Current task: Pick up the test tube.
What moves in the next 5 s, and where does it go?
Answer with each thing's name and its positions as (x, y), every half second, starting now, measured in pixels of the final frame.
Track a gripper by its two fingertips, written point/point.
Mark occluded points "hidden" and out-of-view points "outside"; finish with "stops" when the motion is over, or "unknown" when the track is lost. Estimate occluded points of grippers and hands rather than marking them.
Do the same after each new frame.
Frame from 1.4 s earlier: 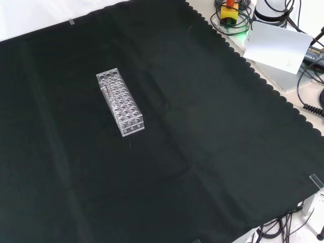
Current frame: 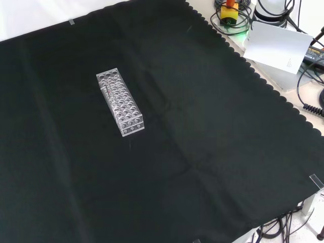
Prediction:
white robot gripper: outside (107, 5)/(145, 14) (94, 25)/(132, 30) (86, 46)/(122, 48) (83, 70)/(115, 67) (84, 78)/(112, 74) (85, 86)/(109, 82) (89, 88)/(112, 83) (94, 89)/(116, 85) (98, 91)/(119, 86) (102, 92)/(119, 88)

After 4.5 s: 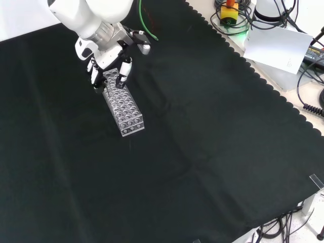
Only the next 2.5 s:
clear glass test tube: (109, 96) (112, 96) (114, 97) (114, 94) (111, 90) (110, 88)
white robot gripper: (98, 91)/(119, 86) (102, 92)/(119, 88) (106, 93)/(119, 89) (106, 90)/(118, 88) (103, 86)/(116, 83) (102, 83)/(114, 81)

